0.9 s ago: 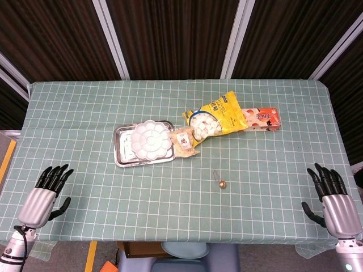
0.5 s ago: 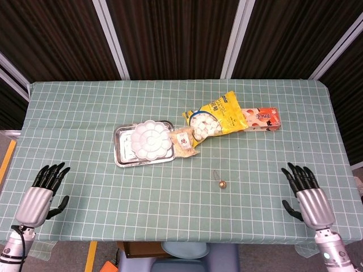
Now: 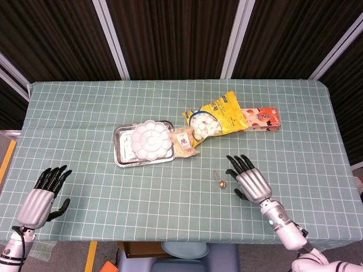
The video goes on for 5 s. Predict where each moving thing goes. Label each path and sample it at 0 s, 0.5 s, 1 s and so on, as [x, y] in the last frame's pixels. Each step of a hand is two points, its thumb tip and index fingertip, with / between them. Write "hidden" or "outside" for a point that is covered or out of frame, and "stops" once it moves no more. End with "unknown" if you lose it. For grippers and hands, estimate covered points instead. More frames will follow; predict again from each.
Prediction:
small gold bell with string loop: [222, 184] [222, 184] [222, 184] [222, 185] [222, 185] [221, 182] [226, 177] [220, 177] [223, 180] [217, 184] [217, 186]
right robot hand: [235, 190]/[226, 172] [223, 185]/[220, 178] [224, 184]/[222, 179] [223, 185]/[221, 181] [223, 185]/[220, 181] [221, 182]/[219, 178] [224, 178]/[223, 174] [222, 178]/[220, 174] [225, 180]/[223, 176] [218, 184]/[217, 180] [218, 188]/[217, 184]

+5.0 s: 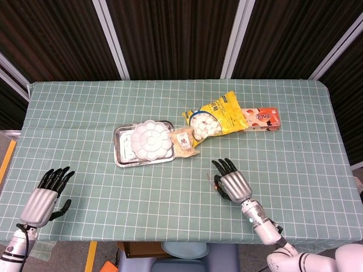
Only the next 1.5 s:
right robot hand: [218, 188]/[217, 184] [231, 188]/[226, 171] [265, 192]/[262, 165] [305, 199]/[310, 168]

